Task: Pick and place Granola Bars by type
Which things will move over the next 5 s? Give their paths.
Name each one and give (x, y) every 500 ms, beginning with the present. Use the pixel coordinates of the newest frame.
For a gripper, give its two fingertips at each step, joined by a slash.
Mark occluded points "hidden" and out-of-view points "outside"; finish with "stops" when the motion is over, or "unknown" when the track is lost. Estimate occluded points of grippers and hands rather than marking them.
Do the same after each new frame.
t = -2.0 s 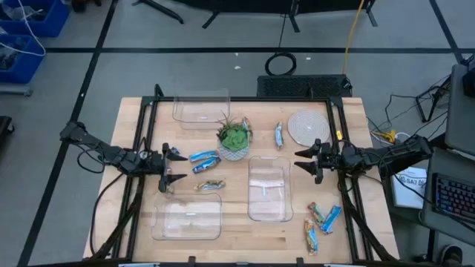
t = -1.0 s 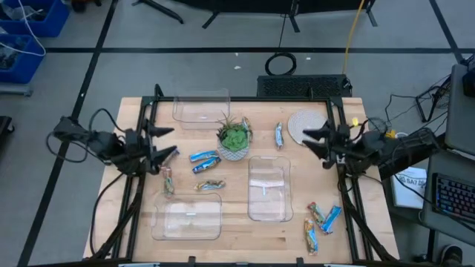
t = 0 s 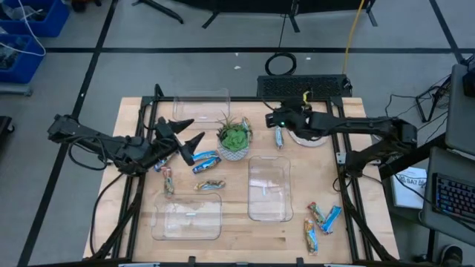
light blue granola bar: (279, 136) (279, 136) (279, 136) hidden (255, 119) (248, 124) (238, 122) (224, 113) (198, 107) (193, 109) (196, 111)
robot's left gripper: (195, 120)/(205, 132) (200, 127)/(207, 141) (199, 124)/(206, 138) (204, 128)/(209, 145) (229, 121)/(231, 134) (245, 120)/(248, 130) (247, 121)/(247, 122) (222, 99)/(222, 99) (202, 98)/(203, 98) (196, 99)/(197, 100) (198, 102)/(201, 105)
robot's right gripper: (276, 109)/(285, 107) (275, 128)/(284, 127) (277, 143)/(285, 141) (274, 132)/(274, 132) (260, 129)/(260, 128) (245, 138)/(245, 138) (241, 140)/(242, 139) (268, 138)/(265, 129) (269, 159)/(269, 151) (284, 192)/(287, 189) (301, 225)/(305, 224)

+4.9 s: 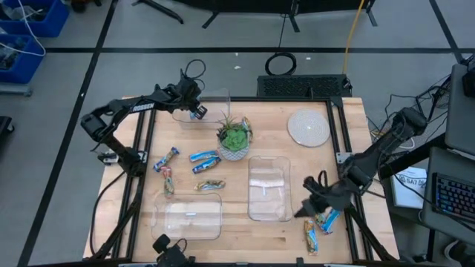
light blue granola bar: (194, 111) (203, 113) (208, 115) stops
light blue granola bar: (311, 237) (311, 237) (311, 237) (308, 227) (288, 175) (269, 138) (256, 132) (252, 132) (252, 127) (239, 104) (208, 95)
robot's left gripper: (196, 102)/(198, 103) (197, 105)/(205, 112) (199, 105)/(207, 112) (196, 97)/(204, 104) (201, 106)/(203, 114) (237, 122)/(235, 125) (248, 135)/(248, 137) (250, 136)/(250, 140) (257, 140)/(257, 140) (251, 116)/(251, 116) (196, 101)/(197, 101)
robot's right gripper: (296, 217)/(299, 216) (307, 233)/(315, 232) (303, 232)/(311, 231) (305, 228)/(306, 228) (297, 192)/(297, 192) (270, 124)/(270, 124) (255, 127)/(255, 127) (251, 128)/(251, 128) (252, 125)/(252, 125) (294, 113)/(286, 106) (288, 150)/(281, 143)

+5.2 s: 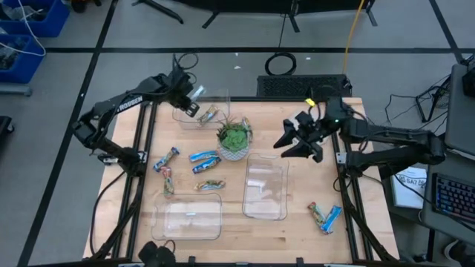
light blue granola bar: (194, 98) (196, 110) (199, 114) stops
light blue granola bar: (210, 185) (210, 185) (210, 185) (210, 185) (210, 185) (210, 185) (210, 181) (208, 155) (196, 110) stops
robot's left gripper: (188, 105)/(189, 105) (189, 117)/(191, 119) (192, 122)/(197, 131) (199, 166)/(201, 178) (199, 176)/(201, 188) (201, 177)/(203, 188) (200, 183)/(200, 184) (205, 159)/(205, 159) (189, 108)/(189, 108) (190, 112)/(191, 112) (189, 112)/(194, 117)
robot's right gripper: (281, 155)/(274, 148) (274, 161)/(267, 155) (276, 163)/(268, 157) (280, 173)/(271, 167) (282, 177)/(273, 171) (283, 176)/(273, 170) (283, 172)/(273, 166) (285, 171)/(275, 164) (279, 168)/(270, 161) (265, 118)/(271, 114) (253, 115)/(259, 114)

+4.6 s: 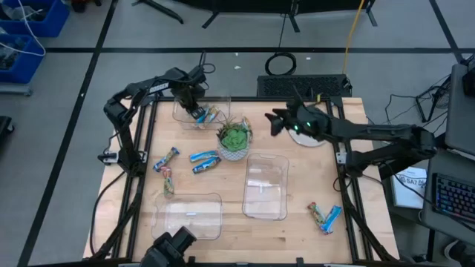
light blue granola bar: (247, 130) (247, 130) (247, 130) (247, 130) (247, 131) (247, 132) (247, 132) (249, 122) (251, 109) (253, 96) (244, 101)
robot's left gripper: (190, 113)/(191, 114) (189, 111)/(194, 116) (189, 108)/(194, 113) (193, 114)/(198, 121) (195, 113)/(200, 119) (195, 112)/(200, 119) (197, 111)/(201, 117) (197, 110)/(202, 116) (206, 104)/(211, 110) (231, 82)/(232, 84) (238, 93)/(239, 96)
robot's right gripper: (266, 113)/(272, 109) (253, 118)/(259, 116) (249, 125)/(255, 123) (249, 121)/(255, 119) (245, 123)/(250, 122) (245, 130)/(250, 128) (248, 135)/(252, 133) (253, 134)/(254, 134) (261, 105)/(261, 105) (256, 100)/(256, 100) (246, 105)/(246, 105)

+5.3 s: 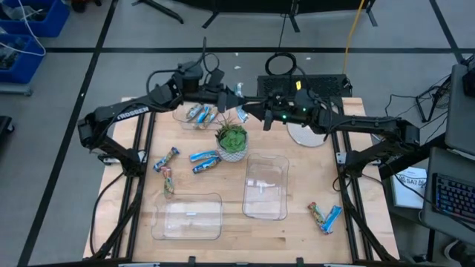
light blue granola bar: (240, 103) (240, 106) (219, 98) (200, 103) (197, 108) (196, 110) (196, 110) (196, 110) (196, 110) hidden hidden
dark blue granola bar: (166, 159) (166, 159) (166, 159) (166, 159) (166, 159) (166, 159) (166, 159) (166, 159) (174, 155) (197, 133) (227, 108)
robot's left gripper: (246, 98)/(248, 101) (249, 101)/(249, 102) (221, 93)/(221, 94) (204, 101)/(205, 102) (195, 105)/(199, 110) (168, 123)/(178, 130) (155, 147)/(164, 154) (160, 159)/(169, 165) (162, 162)/(165, 165) (195, 141)/(196, 141) (229, 112)/(229, 112)
robot's right gripper: (243, 107)/(243, 107) (244, 113)/(244, 110) (272, 111)/(269, 103) (273, 136)/(268, 129) (272, 150)/(268, 142) (274, 156)/(269, 148) (278, 162)/(272, 154) (279, 168)/(273, 160) (280, 167)/(272, 158) (271, 148)/(266, 139) (254, 119)/(254, 110)

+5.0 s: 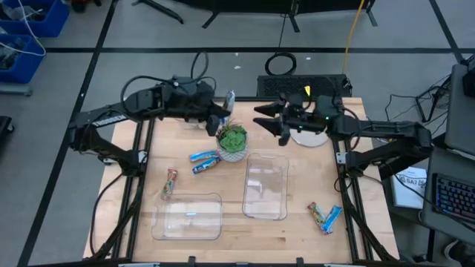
dark blue granola bar: (227, 108) (242, 120) (246, 125) (264, 145) (269, 169) (270, 173) (261, 183) (256, 189) stops
dark blue granola bar: (206, 165) (206, 165) (206, 165) (206, 165) (206, 165) (206, 164) (206, 164) (209, 155) (220, 137) (247, 133) (253, 134)
robot's left gripper: (229, 112)/(229, 112) (244, 122)/(244, 123) (248, 128)/(249, 130) (208, 136)/(213, 146) (194, 159)/(198, 168) (198, 165)/(202, 172) (199, 167)/(203, 173) (203, 164)/(203, 165) (218, 141)/(218, 141) (247, 139)/(247, 140) (253, 144)/(253, 145)
robot's right gripper: (254, 119)/(254, 110) (242, 119)/(244, 110) (244, 118)/(244, 116) (264, 141)/(264, 140) (263, 168)/(263, 167) (265, 168)/(266, 163) (263, 171)/(262, 164) (265, 160)/(262, 155) (266, 134)/(264, 128) (257, 128)/(257, 123) (254, 130)/(254, 126)

